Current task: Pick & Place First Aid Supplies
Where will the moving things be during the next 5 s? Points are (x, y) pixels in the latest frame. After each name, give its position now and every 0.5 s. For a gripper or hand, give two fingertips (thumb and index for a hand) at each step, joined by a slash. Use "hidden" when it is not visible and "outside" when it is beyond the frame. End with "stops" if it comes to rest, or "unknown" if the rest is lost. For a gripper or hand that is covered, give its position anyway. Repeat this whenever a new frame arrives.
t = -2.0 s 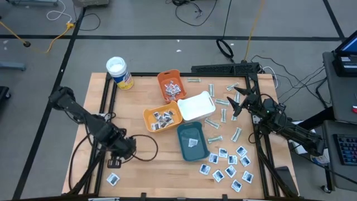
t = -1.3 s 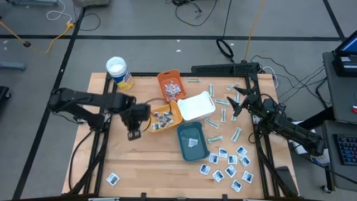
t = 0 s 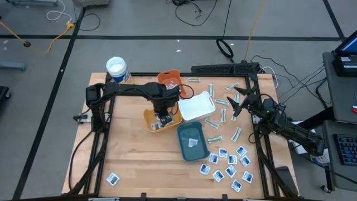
robot's left gripper: (161, 115)/(163, 117) (152, 111)/(155, 118) (146, 114)/(148, 121) (129, 146)/(125, 155) (112, 166)/(105, 174) (116, 174)/(109, 183) (118, 173)/(112, 182) (117, 176)/(117, 176) (123, 165)/(123, 165) (128, 148)/(128, 148) (139, 124)/(139, 124)

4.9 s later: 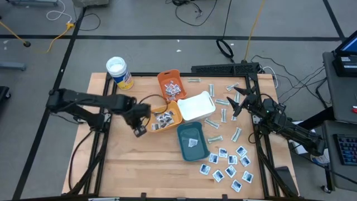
robot's left gripper: (138, 126)/(138, 127) (154, 114)/(154, 115) (158, 116)/(159, 117) (157, 108)/(161, 116) (161, 92)/(166, 104) (139, 85)/(145, 97) (135, 89)/(139, 102) (135, 92)/(140, 104) stops

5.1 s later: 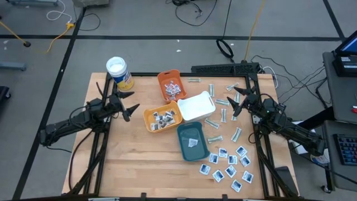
human hand: outside outside outside outside outside (221, 190)/(228, 177) (209, 185)/(215, 171) (205, 185)/(212, 174) (205, 186)/(212, 179) outside outside
robot's right gripper: (228, 97)/(235, 88) (229, 95)/(236, 87) (225, 99)/(233, 92) (228, 102)/(235, 95) (217, 84)/(222, 74) (205, 75)/(207, 65) (198, 80)/(200, 71) (197, 84)/(198, 76) (196, 81)/(196, 81) (199, 73)/(199, 73) (198, 82)/(198, 82)

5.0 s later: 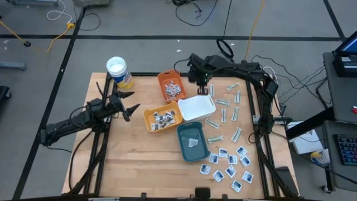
slim green and white packet: hidden (194, 98) hidden (195, 109) stops
slim green and white packet: (211, 90) (211, 90) hidden hidden (211, 90) (211, 90) (212, 89) (213, 86) (214, 83) (209, 86) (202, 95)
robot's right gripper: (198, 82)/(198, 82) (196, 104)/(196, 104) (197, 108)/(197, 108) (197, 101)/(199, 96) (206, 80)/(211, 79) (209, 79)/(214, 80) (208, 86)/(213, 87) (211, 86)/(211, 86) (214, 78)/(214, 78) (209, 81)/(209, 81) (200, 94)/(200, 94)

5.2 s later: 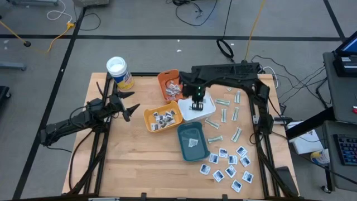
human hand: outside outside outside outside outside (241, 198)/(256, 194) (244, 193)/(260, 191) (245, 189)/(261, 188) (244, 188)/(260, 186) (246, 188)/(262, 186) outside
robot's right gripper: (196, 99)/(196, 99) (194, 103)/(194, 103) (194, 105)/(194, 98) (196, 97)/(200, 92) (204, 81)/(210, 78) (221, 74)/(228, 73) (229, 81)/(237, 82) (229, 83)/(235, 86) (229, 84)/(233, 86) (232, 84)/(232, 84) (231, 80)/(231, 80)

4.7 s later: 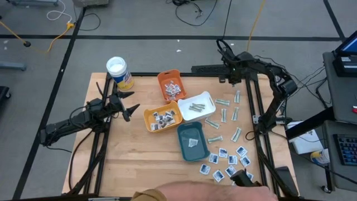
slim green and white packet: (235, 82) hidden hidden (195, 103) (194, 107) stops
robot's right gripper: (233, 82)/(233, 82) (222, 82)/(222, 82) (207, 94)/(207, 94) (197, 103)/(197, 103) (196, 107)/(197, 105) (199, 101)/(202, 94) (213, 95)/(215, 89) (224, 97)/(226, 90) (222, 101)/(225, 95) (224, 101)/(224, 99) (227, 98)/(227, 98)

